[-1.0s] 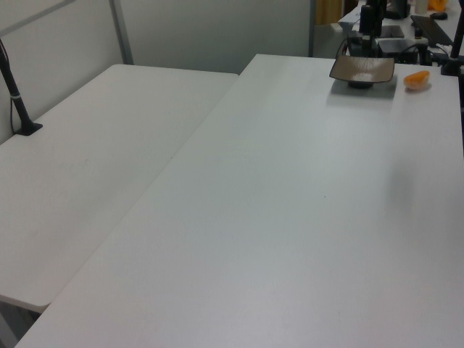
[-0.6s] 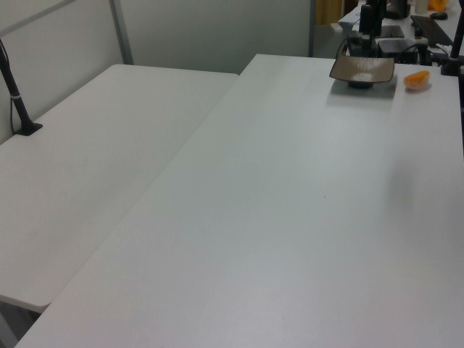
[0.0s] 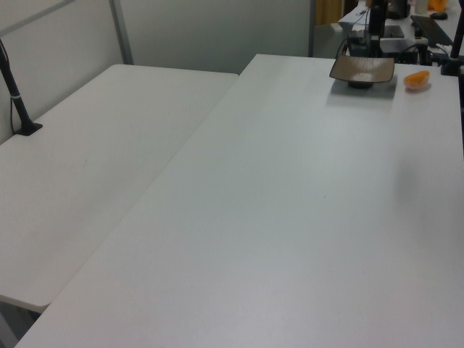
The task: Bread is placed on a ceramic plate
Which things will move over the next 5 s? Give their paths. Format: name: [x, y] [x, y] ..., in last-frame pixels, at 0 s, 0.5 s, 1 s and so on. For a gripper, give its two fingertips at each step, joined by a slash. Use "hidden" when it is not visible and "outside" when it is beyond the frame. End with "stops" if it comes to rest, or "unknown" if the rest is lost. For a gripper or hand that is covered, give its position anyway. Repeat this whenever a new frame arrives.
gripper: [379, 36]/[374, 49] [400, 43]/[409, 58] [413, 40]/[429, 53] [422, 42]/[440, 55] [419, 56]/[436, 69] [416, 64]/[432, 78] [411, 68]/[427, 82] [412, 70]/[427, 84] [414, 76]/[423, 83] [414, 76]/[422, 82] [416, 72]/[422, 78]

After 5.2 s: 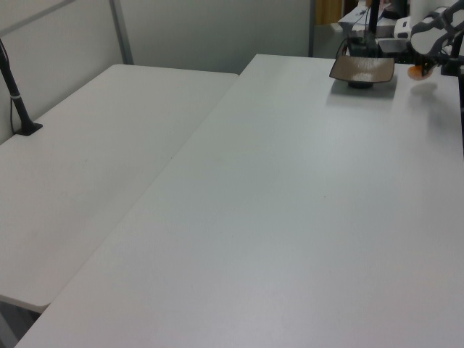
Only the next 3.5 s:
orange bread roll: [420, 72] [410, 64] [380, 54] [372, 65] [367, 70] stops
gripper: [419, 68]/[425, 73] [406, 60]/[411, 66] [380, 51]/[382, 58] [374, 57]/[379, 70] [372, 46]/[376, 63] [381, 29]/[382, 42] [384, 19]/[380, 27] [364, 29]/[354, 38]

